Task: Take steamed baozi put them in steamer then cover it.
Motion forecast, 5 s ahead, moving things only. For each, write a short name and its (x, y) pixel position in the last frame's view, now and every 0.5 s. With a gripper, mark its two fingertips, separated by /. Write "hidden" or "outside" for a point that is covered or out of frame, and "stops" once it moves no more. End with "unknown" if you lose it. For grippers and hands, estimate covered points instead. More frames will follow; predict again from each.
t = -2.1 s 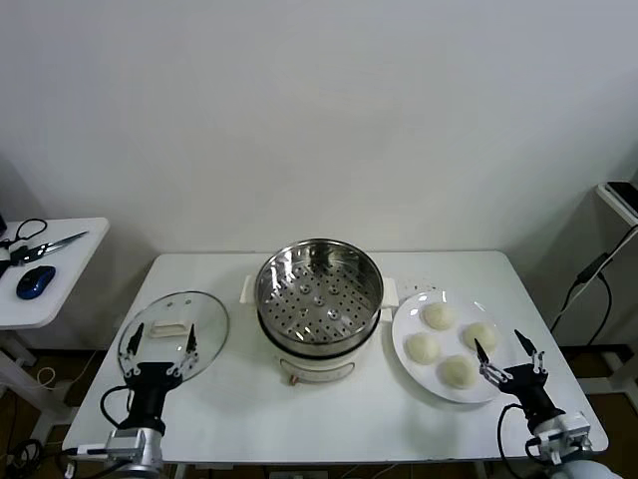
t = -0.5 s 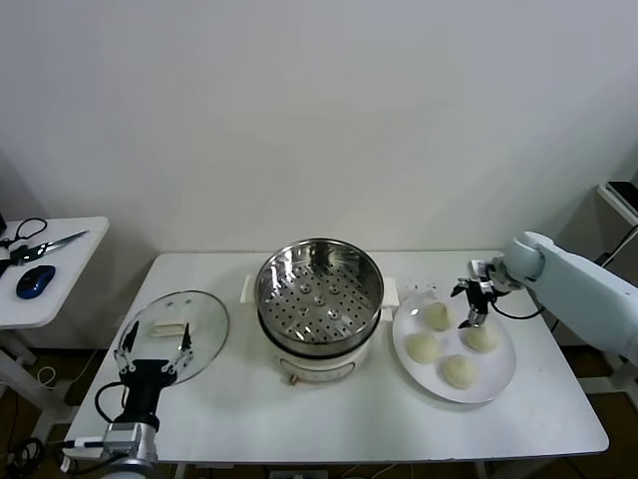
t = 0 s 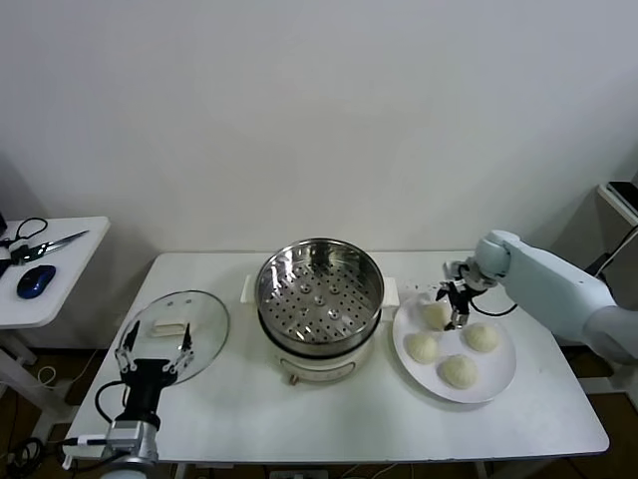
white baozi: (439, 315) (439, 313) (435, 292) (409, 243) (363, 255) (317, 267) (318, 275) stops
robot's left gripper: (138, 320)/(187, 323) (139, 319)/(188, 322) (140, 320)/(189, 323) (143, 323)/(192, 326) (141, 325)/(190, 330) (137, 327)/(186, 331) (138, 329)/(187, 333) (137, 325)/(186, 330) (140, 326)/(189, 331) (137, 330)/(187, 335) (135, 334)/(185, 338)
robot's right gripper: (441, 305)/(448, 335) (440, 305)/(447, 331) (432, 269)/(444, 295) (379, 218)/(404, 239) (318, 239)/(349, 247) (305, 270)/(336, 272) (303, 272)/(337, 275) (323, 239)/(357, 254) (406, 248)/(422, 283) (435, 305)/(446, 339) (424, 329)/(434, 362)

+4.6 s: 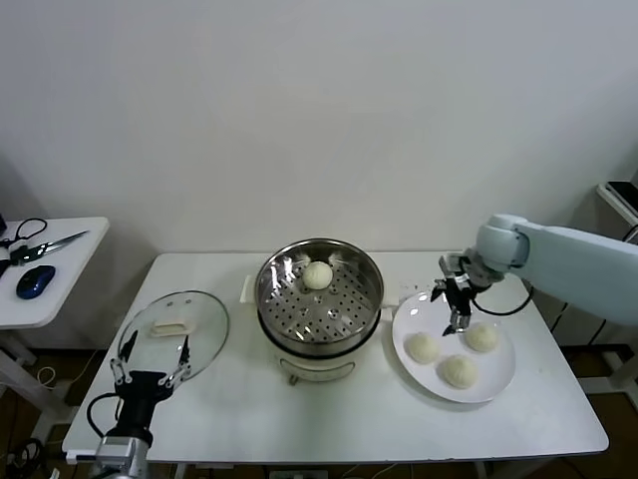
white baozi: (423, 347) (423, 347) (423, 347) (426, 331) (416, 274) (369, 257) (306, 274) (287, 293) (285, 298) stops
robot's right gripper: (434, 313)/(444, 347) (423, 330)/(432, 362) (421, 336)/(429, 364) (425, 319)/(432, 346) (417, 247)/(423, 275) (340, 229)/(345, 258) (292, 267)/(299, 295) (285, 286)/(291, 314) (295, 274)/(303, 306) (376, 262)/(388, 297) (449, 312)/(464, 349)

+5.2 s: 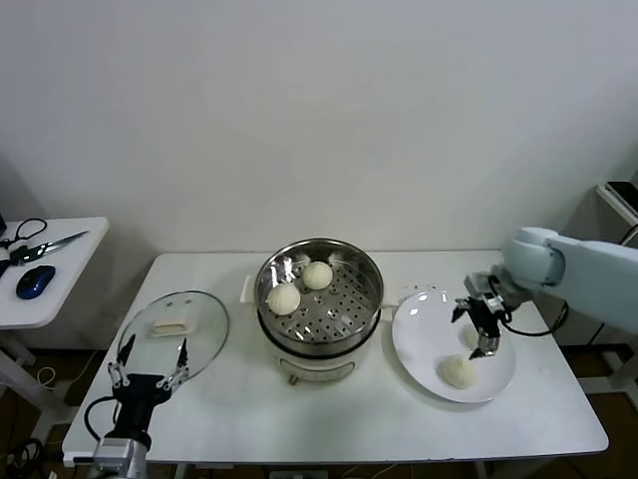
white baozi: (460, 371) (460, 371) (458, 371) (456, 356) (437, 297) (369, 262) (330, 298) (319, 323) stops
robot's right gripper: (461, 332)/(477, 368) (461, 352)/(478, 388) (455, 355)/(470, 388) (454, 346)/(468, 377) (425, 261)/(452, 285) (344, 248)/(379, 256) (307, 306)/(343, 305) (300, 331)/(338, 328) (302, 318)/(342, 316) (356, 259)/(391, 279) (445, 275)/(464, 308)

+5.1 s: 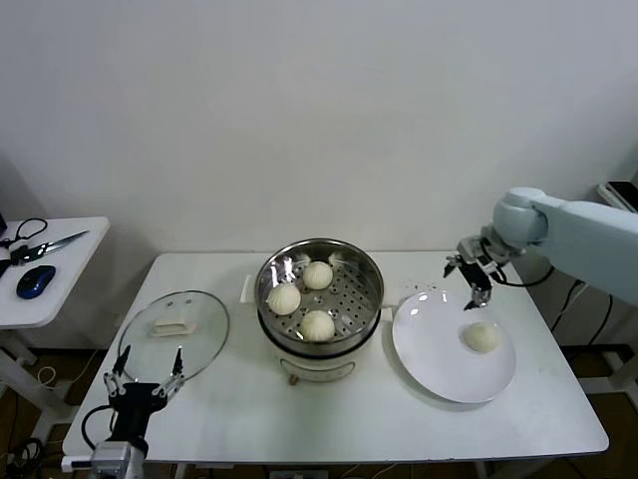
white baozi: (481, 337) (481, 337) (480, 332) (477, 323) (444, 278) (369, 237) (343, 275) (346, 292) stops
robot's left gripper: (129, 345)/(179, 347) (125, 351)/(175, 352) (125, 355)/(175, 356) (126, 355)/(176, 357) (141, 349)/(190, 352) (148, 347)/(196, 350) (148, 346)/(195, 350) (148, 343)/(195, 347) (146, 344)/(194, 347) (144, 341)/(192, 345) (146, 338)/(194, 344)
robot's right gripper: (454, 283)/(472, 316) (481, 316)/(495, 349) (478, 323)/(490, 355) (479, 322)/(489, 349) (438, 255)/(445, 283) (364, 229)/(370, 257) (342, 266)/(349, 294) (346, 281)/(352, 308) (347, 274)/(355, 306) (351, 247)/(357, 282) (363, 217)/(352, 253)

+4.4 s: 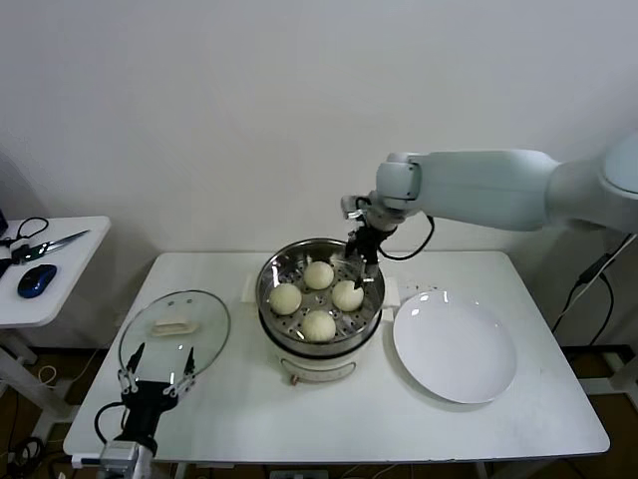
glass lid with white handle: (173, 338) (173, 338) (173, 338) (173, 338) (173, 338) (173, 338) (173, 338) (173, 338) (173, 338) (162, 333) (141, 324)
robot's left gripper: (144, 342)/(192, 346) (146, 337)/(194, 342) (143, 337)/(192, 344) (140, 327)/(184, 344) (161, 325)/(180, 353) (166, 316)/(173, 343) (162, 302)/(170, 327) (164, 292)/(173, 316) (167, 298)/(172, 312) (167, 303)/(168, 305) (140, 286)/(141, 288)
robot's right gripper: (350, 255)/(357, 288) (358, 220)/(351, 256) (389, 217)/(365, 246) (443, 239)/(410, 255) (475, 280)/(440, 290) (488, 299)/(452, 308) (492, 306)/(456, 315) (491, 313)/(455, 322) (491, 315)/(455, 325) (494, 315)/(459, 325) (502, 314)/(466, 323)

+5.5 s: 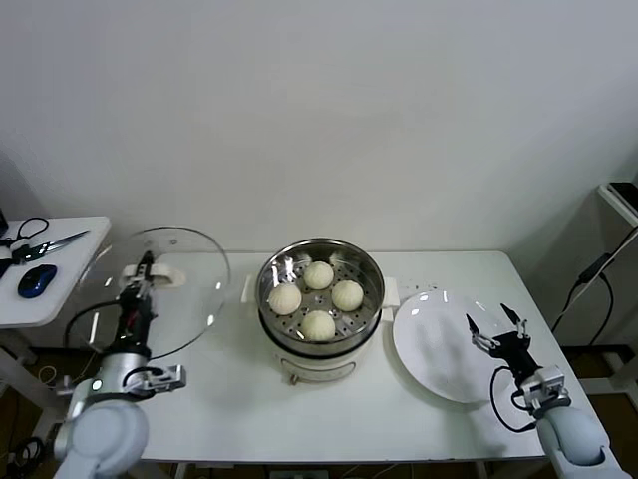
glass lid with white handle: (153, 294) (247, 277) (296, 282) (322, 287) stops
robot's left gripper: (146, 253)/(148, 256) (241, 236)/(242, 239) (294, 239)/(295, 242) (320, 247)/(320, 249) (321, 251)/(321, 254) (317, 251)/(317, 254) (316, 254)/(317, 257) (315, 250)/(317, 265) (300, 246)/(309, 277) (229, 251)/(255, 279) (148, 293)/(195, 304)
robot's right gripper: (501, 310)/(466, 320) (501, 309)/(466, 319) (510, 314)/(475, 324) (515, 314)/(480, 323) (516, 312)/(480, 321) (515, 311)/(479, 321) (514, 311)/(479, 321) (516, 310)/(480, 319) (512, 307)/(477, 316) (506, 306)/(471, 315) (499, 310)/(464, 319)

